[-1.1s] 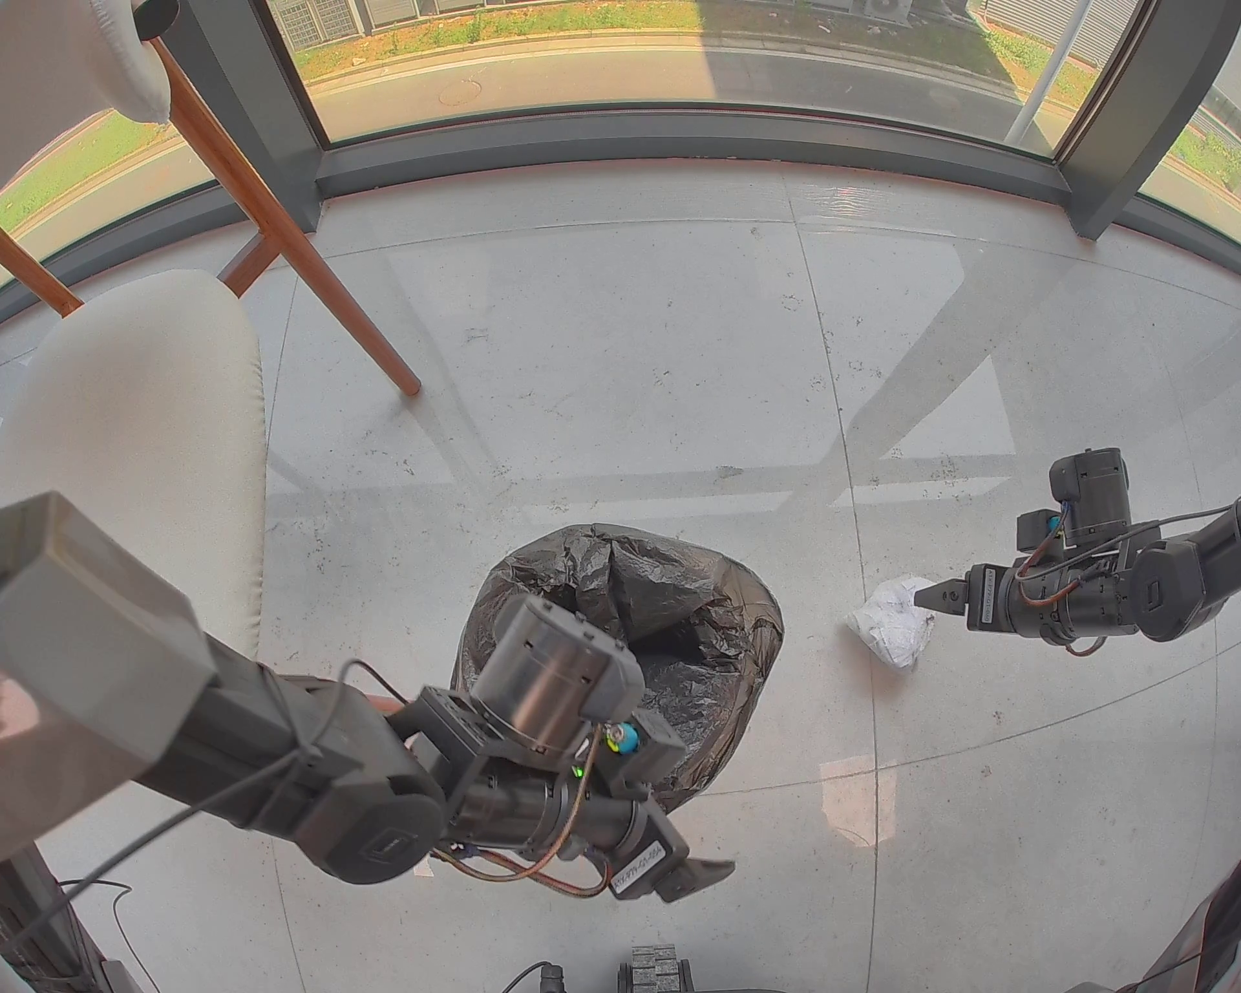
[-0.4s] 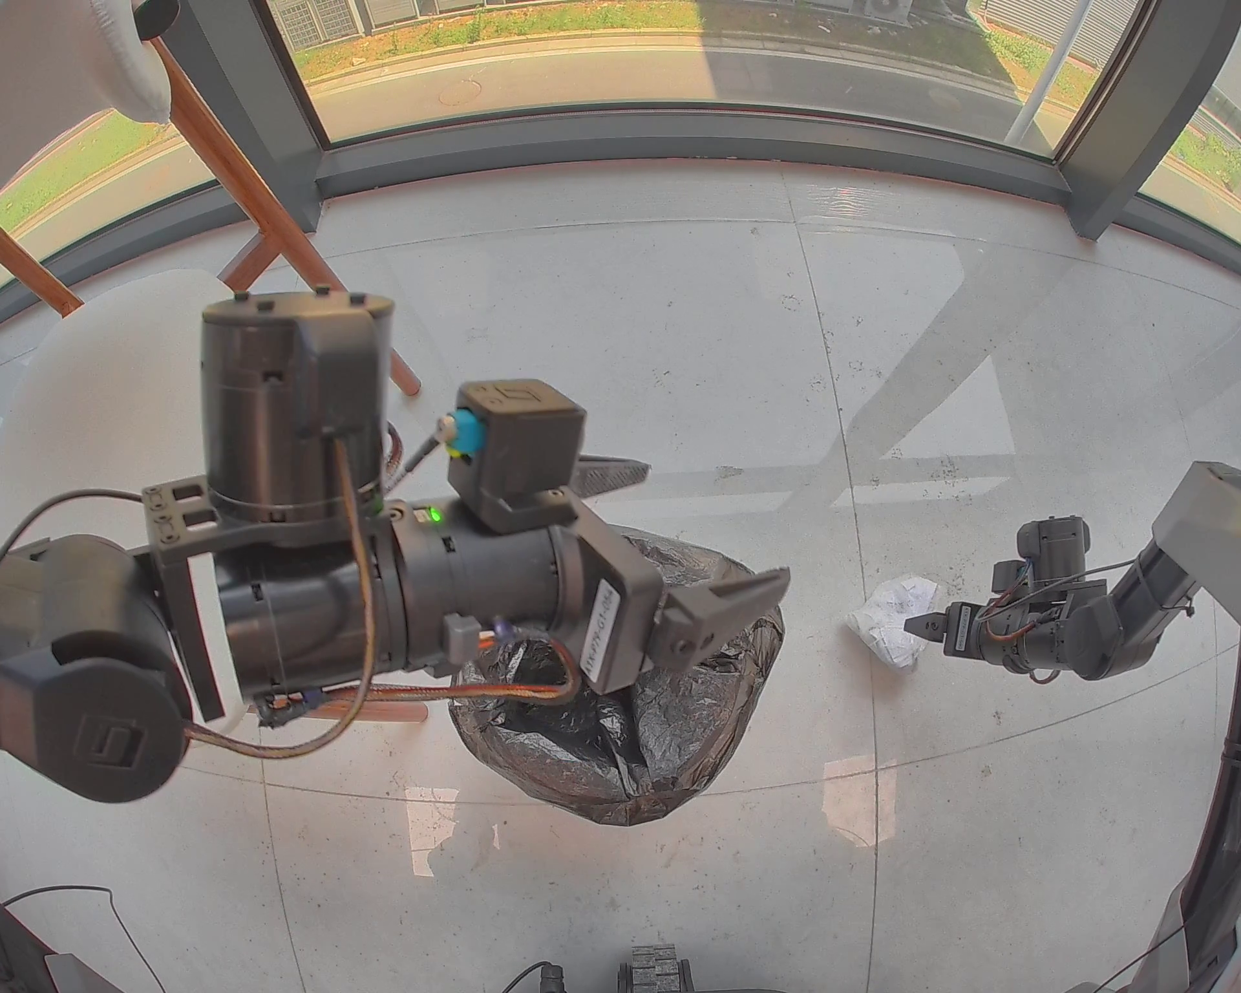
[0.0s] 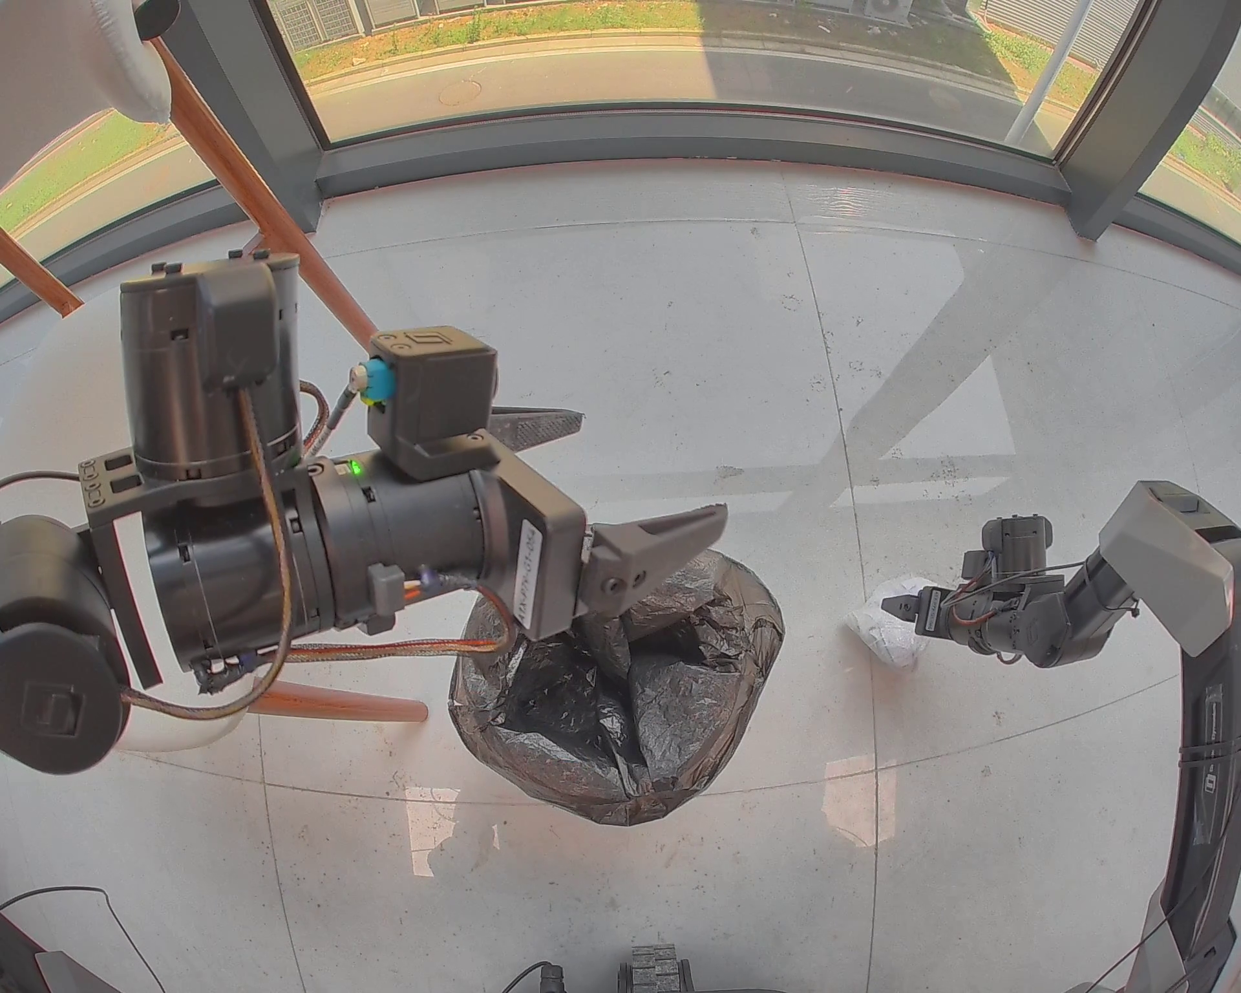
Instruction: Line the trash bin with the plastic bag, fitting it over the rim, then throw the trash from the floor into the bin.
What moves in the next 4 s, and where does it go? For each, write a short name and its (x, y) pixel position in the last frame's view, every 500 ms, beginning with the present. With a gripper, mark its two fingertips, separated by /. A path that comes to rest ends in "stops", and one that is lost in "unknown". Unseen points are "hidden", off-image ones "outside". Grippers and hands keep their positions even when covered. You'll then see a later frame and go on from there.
crumpled white paper: (894, 621) (884, 644) (892, 590) (807, 529) (624, 646) (591, 681) stops
robot's left gripper: (572, 423)/(713, 510) (536, 413)/(673, 490) (531, 408)/(668, 484) (500, 386)/(634, 454) (475, 371)/(607, 431) (453, 350)/(584, 404) (324, 318)/(450, 340) (49, 573)/(134, 586) (51, 806)/(138, 850)
robot's right gripper: (887, 609)/(947, 621) (890, 613)/(913, 618) (896, 555)/(901, 556) (796, 477)/(803, 477) (596, 599)/(605, 596) (548, 603)/(653, 571) (906, 543)/(980, 543) (1141, 628)/(1190, 614) (1157, 808)/(1219, 769)

